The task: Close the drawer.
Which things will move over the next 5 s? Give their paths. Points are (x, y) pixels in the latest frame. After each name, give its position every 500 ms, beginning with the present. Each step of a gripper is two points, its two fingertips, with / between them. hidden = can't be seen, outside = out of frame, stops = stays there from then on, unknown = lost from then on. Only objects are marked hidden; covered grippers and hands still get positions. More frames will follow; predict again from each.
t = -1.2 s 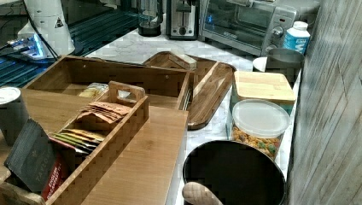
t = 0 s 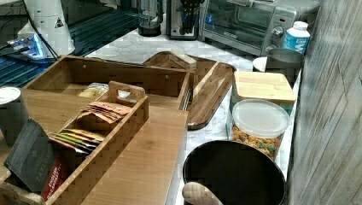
wooden drawer: (113, 84) (113, 84) (113, 84) (113, 84) (113, 84) (112, 85) (112, 86) (106, 92) (97, 102) hidden hidden
robot gripper: (187, 32)/(191, 31) (186, 33)/(190, 31) (185, 34)/(189, 32) (174, 45)/(178, 43) (157, 63)/(159, 61) (148, 66)/(151, 65) (140, 70)/(143, 68) (136, 79)/(138, 77) (134, 91)/(136, 88) (126, 93)/(129, 91) (119, 95)/(123, 93)

